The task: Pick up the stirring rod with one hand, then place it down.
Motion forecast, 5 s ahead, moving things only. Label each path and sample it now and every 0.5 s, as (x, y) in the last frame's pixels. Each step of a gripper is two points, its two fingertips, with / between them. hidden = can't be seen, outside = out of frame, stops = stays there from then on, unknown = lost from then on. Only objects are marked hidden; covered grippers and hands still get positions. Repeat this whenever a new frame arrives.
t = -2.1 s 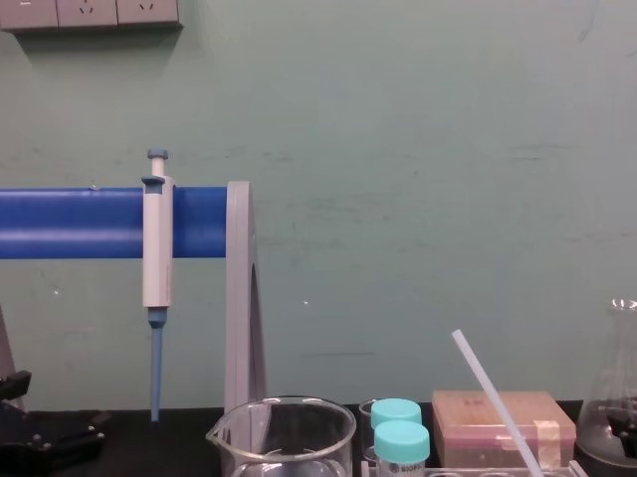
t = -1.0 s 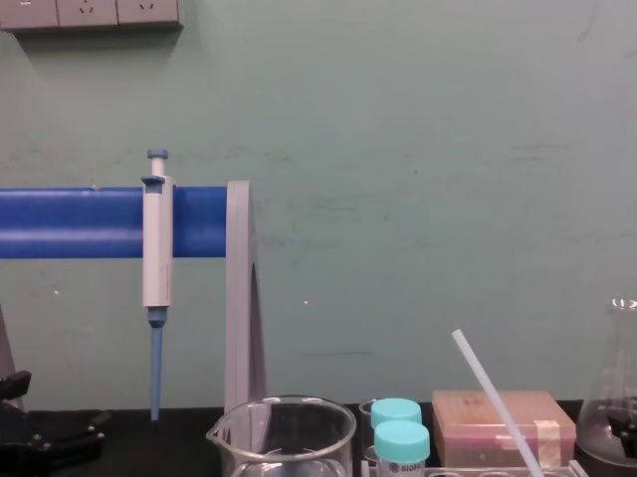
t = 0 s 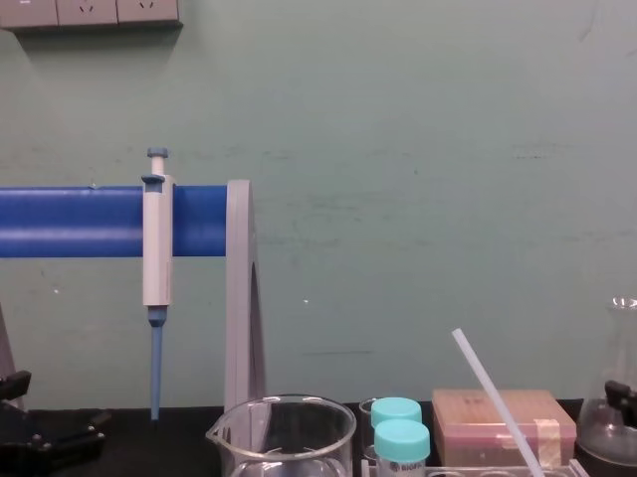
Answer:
white translucent stirring rod: (530, 461) (530, 461) (530, 461) (530, 461) (530, 461) (530, 461) (533, 460) (535, 448) (534, 419) (539, 383) (546, 295)
right black gripper: (609, 394)/(635, 358) (574, 387)/(622, 350) (508, 405)/(569, 367) (449, 410)/(511, 373) (445, 412)/(506, 377) (453, 407)/(498, 381) (467, 400)/(488, 387) (475, 382)/(484, 377) (482, 346)/(491, 341) (495, 307)/(504, 302) (509, 218)/(518, 214)

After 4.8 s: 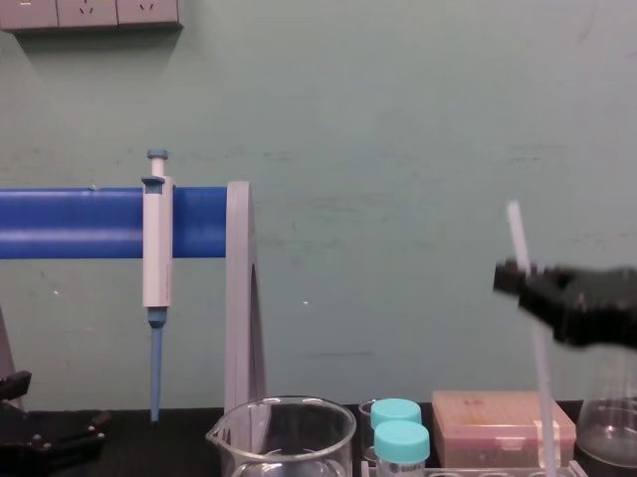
white translucent stirring rod: (539, 356) (556, 203) (566, 214) (571, 228) (570, 238) (567, 245) (568, 249) (568, 252) (568, 255) (568, 276) (560, 345)
right black gripper: (498, 278)/(507, 273) (526, 128)/(535, 125) (532, 140)/(542, 137) (535, 153)/(544, 150) (533, 164)/(543, 161) (530, 172)/(539, 169) (530, 175)/(539, 172) (530, 179)/(538, 176) (529, 181)/(538, 178) (530, 200)/(539, 196) (522, 266)/(530, 261)

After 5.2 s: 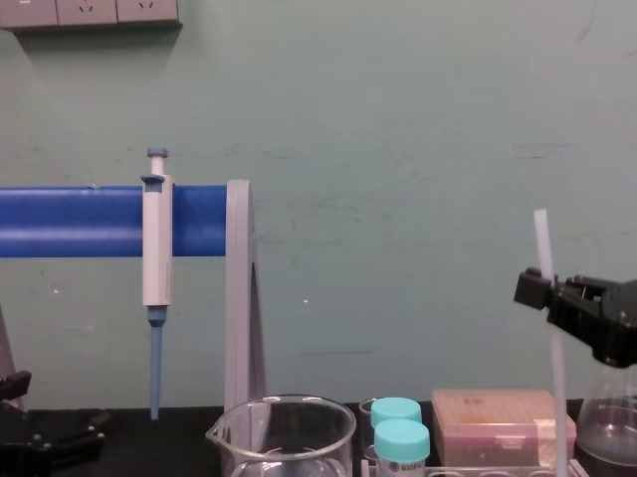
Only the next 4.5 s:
white translucent stirring rod: (557, 368) (554, 417) (554, 443) (553, 450) (534, 460) stops
right black gripper: (519, 288)/(527, 283) (514, 337)/(523, 331) (513, 364)/(523, 358) (512, 371)/(523, 363) (497, 376)/(528, 354) (537, 388)/(575, 363) (581, 401)/(624, 373) (590, 408)/(635, 377) (590, 405)/(635, 375) (590, 403)/(635, 373)

